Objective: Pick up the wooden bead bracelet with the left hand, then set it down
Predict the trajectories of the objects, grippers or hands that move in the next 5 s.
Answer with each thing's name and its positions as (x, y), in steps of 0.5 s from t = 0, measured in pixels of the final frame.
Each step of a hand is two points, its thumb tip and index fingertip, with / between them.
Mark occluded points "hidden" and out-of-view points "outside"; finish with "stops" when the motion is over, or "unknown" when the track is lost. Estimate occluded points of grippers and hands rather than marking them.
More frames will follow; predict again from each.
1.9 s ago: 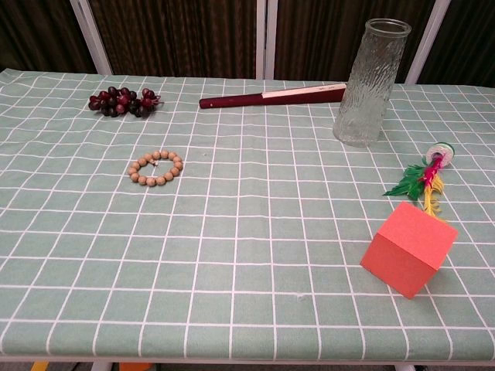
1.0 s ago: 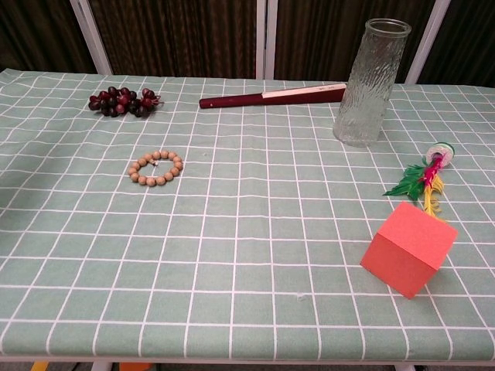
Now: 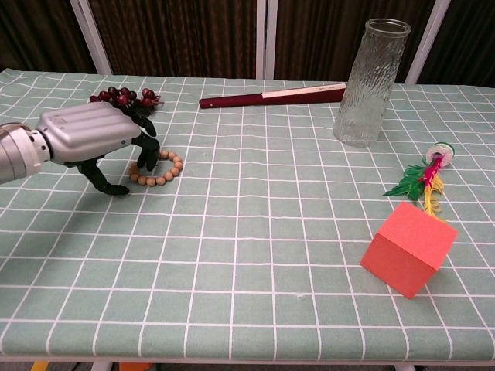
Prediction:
wooden bead bracelet: (155, 169) (154, 166) (146, 165) (136, 148) (105, 113) (88, 104) (86, 106) (86, 105) (90, 102) (97, 103) (90, 101)
left five-fingered robot hand: (128, 191)/(150, 169) (138, 184)/(147, 172) (141, 183)/(141, 171) (135, 142)/(129, 134) (99, 87)/(104, 90) (72, 59)/(89, 84) (68, 66)/(86, 89) (63, 65)/(85, 90) (75, 70)/(91, 88) (88, 90)/(95, 88) (79, 81)/(92, 86)

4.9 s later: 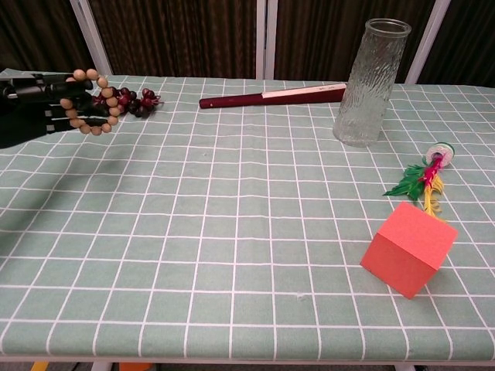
wooden bead bracelet: (90, 102) (90, 97) (91, 98) (93, 95) (90, 94) (84, 92) (84, 89) (106, 99) stops
left five-fingered robot hand: (82, 87)/(92, 86) (66, 57)/(90, 84) (73, 64)/(92, 84) (78, 67)/(93, 81) (78, 74)/(92, 80) (71, 79)/(102, 81) (68, 72)/(108, 83) (95, 85)/(109, 84) (86, 73)/(97, 86) (81, 71)/(97, 85) (78, 72)/(96, 85)

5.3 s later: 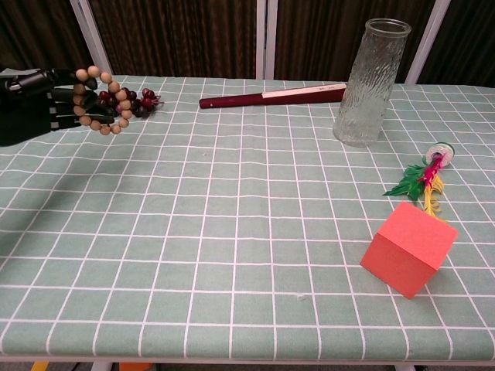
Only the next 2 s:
wooden bead bracelet: (102, 100) (102, 96) (98, 90) (109, 109) (159, 167)
left five-fingered robot hand: (77, 77)/(96, 86) (79, 90)/(102, 85) (78, 69)/(105, 77) (97, 109)/(115, 101) (21, 113)/(15, 45)

